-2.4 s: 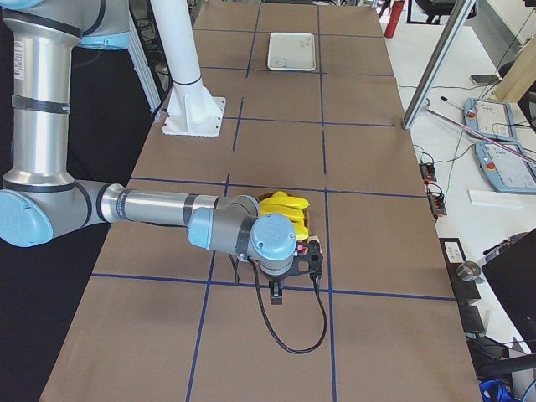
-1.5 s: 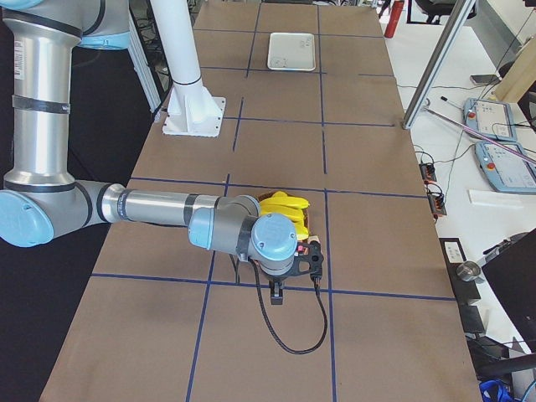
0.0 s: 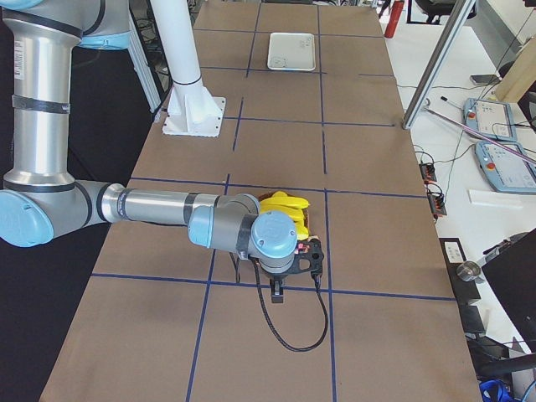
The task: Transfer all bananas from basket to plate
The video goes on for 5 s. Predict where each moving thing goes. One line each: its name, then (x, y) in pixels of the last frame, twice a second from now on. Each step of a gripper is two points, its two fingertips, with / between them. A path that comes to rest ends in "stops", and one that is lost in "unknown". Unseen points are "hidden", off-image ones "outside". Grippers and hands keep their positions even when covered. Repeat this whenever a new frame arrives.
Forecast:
robot's right gripper: (277, 259)/(277, 292) (283, 256)/(285, 288) (288, 247)/(290, 278) (291, 216)/(293, 244) (282, 210)/(284, 236) (274, 207)/(274, 231) (270, 217)/(270, 239) (268, 220)/(269, 239) (267, 224)/(267, 243) (267, 227)/(267, 244) (268, 230)/(268, 243)

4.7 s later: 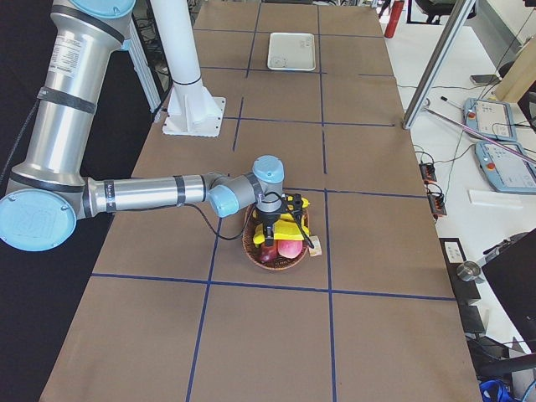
yellow banana: (281, 234) (284, 233) (290, 228) (305, 217) (305, 169) (304, 119) (303, 85) (302, 74) (301, 70) stops
robot's left gripper: outside outside outside outside outside (324, 30)/(325, 32) (315, 46)/(319, 42) (300, 64)/(304, 58) (297, 71)/(301, 64) (298, 73)/(301, 70) (300, 73)/(302, 71)
robot's right gripper: (267, 228)/(268, 244) (269, 231)/(269, 240) (273, 229)/(273, 238) (296, 205)/(298, 216) (317, 134)/(318, 143) (301, 98)/(302, 106) (290, 83)/(291, 90) (288, 71)/(289, 79) (285, 69)/(287, 77) (285, 69)/(286, 76) (283, 63)/(285, 79)

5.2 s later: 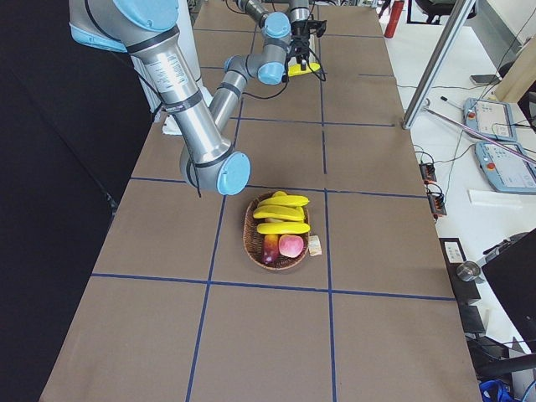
yellow banana: (301, 69) (307, 57) (312, 45) (308, 41) (302, 40) (295, 39) stops
robot's left gripper: (302, 73)/(304, 71) (319, 57)/(321, 57) (311, 40)/(313, 41) (301, 33)/(302, 36) (298, 32)/(300, 35) (297, 24)/(301, 33) (303, 23)/(307, 30) (303, 35)/(308, 42) (299, 41)/(305, 48) stops
robot's right gripper: (283, 58)/(285, 79) (282, 59)/(284, 81) (287, 67)/(288, 88) (289, 74)/(288, 95) (291, 81)/(289, 102) (290, 94)/(287, 114) (279, 137)/(277, 156) (275, 162)/(276, 180) (270, 193)/(270, 211) (271, 203)/(271, 217) (271, 207)/(271, 220)

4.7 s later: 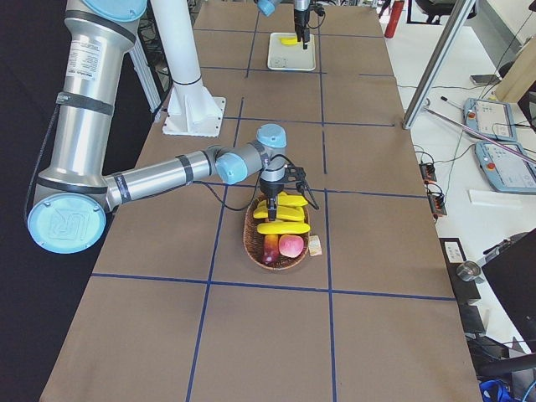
yellow banana: (279, 213) (279, 213) (279, 213) (279, 214) (278, 214) (280, 210) (288, 195) (295, 161) (303, 116) (287, 90) (279, 77)
robot's left gripper: (299, 41)/(304, 48) (299, 41)/(304, 48) (299, 41)/(304, 48) (299, 41)/(304, 48) (298, 40)/(304, 47) (298, 40)/(304, 47) (298, 40)/(304, 46) (300, 40)/(305, 46) (305, 45)/(308, 46) (301, 56)/(305, 51) (296, 65)/(300, 59)
robot's right gripper: (271, 205)/(271, 220) (272, 205)/(272, 219) (271, 205)/(271, 218) (270, 207)/(270, 220) (269, 209)/(269, 219) (269, 208)/(269, 217) (276, 194)/(276, 203) (291, 153)/(291, 163) (292, 101)/(293, 110) (274, 78)/(275, 86) (269, 72)/(270, 79)

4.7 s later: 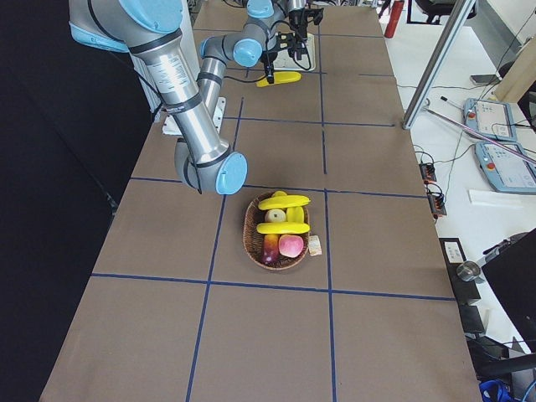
yellow banana: (279, 79) (279, 76) (279, 74) (284, 72) (294, 69) (306, 55) (296, 46) (292, 43) stops
robot's left gripper: (299, 61)/(303, 55) (290, 70)/(294, 64) (283, 76)/(285, 72) (287, 75)/(288, 73) (299, 72)/(301, 71) (310, 54)/(311, 56) (297, 41)/(299, 44) (294, 37)/(296, 40) (295, 32)/(298, 41) (300, 34)/(304, 42) (299, 49)/(305, 56)
robot's right gripper: (270, 74)/(271, 82) (269, 70)/(270, 77) (270, 69)/(271, 76) (269, 64)/(271, 78) (268, 55)/(270, 75) (275, 65)/(276, 86) (279, 77)/(278, 96) (279, 85)/(277, 104) (276, 103)/(273, 121) (268, 133)/(268, 150) (265, 156)/(268, 174)

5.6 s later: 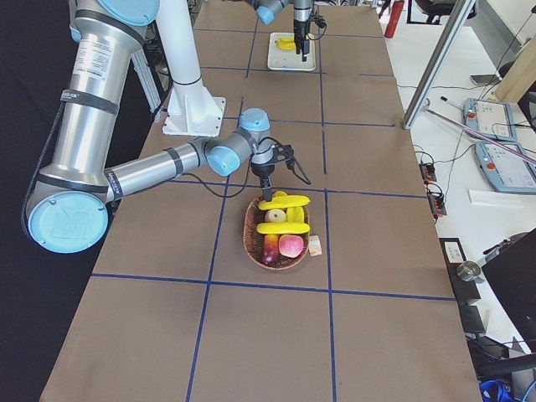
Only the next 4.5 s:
yellow banana: (284, 202) (284, 202) (283, 201) (284, 195) (290, 164) (295, 134) (299, 106) (293, 95) (288, 84) (287, 82)
robot's left gripper: (298, 54)/(303, 61) (298, 54)/(303, 61) (298, 54)/(303, 61) (298, 54)/(303, 61) (298, 54)/(303, 60) (299, 60)/(303, 59) (300, 68)/(304, 62) (296, 82)/(300, 75) (297, 90)/(301, 84) (298, 90)/(299, 88)
robot's right gripper: (265, 180)/(269, 199) (266, 193)/(269, 212) (268, 196)/(270, 213) (269, 198)/(269, 205) (278, 176)/(278, 185) (285, 132)/(286, 140) (279, 99)/(279, 106) (272, 87)/(273, 95) (270, 82)/(271, 90) (270, 81)/(271, 89)

